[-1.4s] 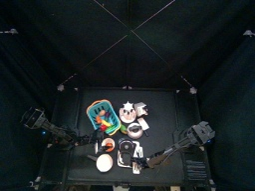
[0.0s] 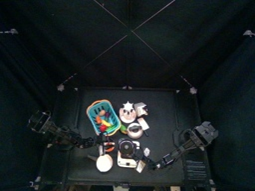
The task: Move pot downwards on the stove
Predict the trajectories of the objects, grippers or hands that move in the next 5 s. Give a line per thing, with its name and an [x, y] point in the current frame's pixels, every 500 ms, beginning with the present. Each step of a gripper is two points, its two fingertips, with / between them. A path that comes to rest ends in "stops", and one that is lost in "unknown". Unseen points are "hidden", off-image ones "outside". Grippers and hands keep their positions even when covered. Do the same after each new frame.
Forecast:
left gripper: [114, 146]/[113, 143] [117, 145]/[116, 141] [120, 144]/[119, 140] [121, 144]/[120, 140] [122, 143]/[121, 140] [121, 145]/[121, 141] [121, 146]/[121, 142] [121, 146]/[121, 143] [121, 147]/[121, 143] [120, 148]/[120, 144] [117, 149]/[118, 145]

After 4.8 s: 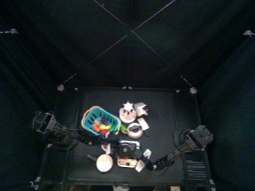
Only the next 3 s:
teal basket of toy food: [101, 121] [101, 122] [100, 123] [97, 126] [96, 128] stops
left gripper: [118, 149]/[119, 145] [116, 150]/[117, 146] [115, 151]/[116, 147] [117, 150]/[118, 146] [119, 149]/[119, 145] [120, 147]/[119, 143] [120, 144]/[120, 140]
right gripper: [132, 156]/[135, 152] [132, 156]/[135, 152] [135, 154]/[138, 149] [135, 153]/[138, 148] [135, 153]/[138, 148] [137, 153]/[140, 148] [139, 153]/[142, 148]

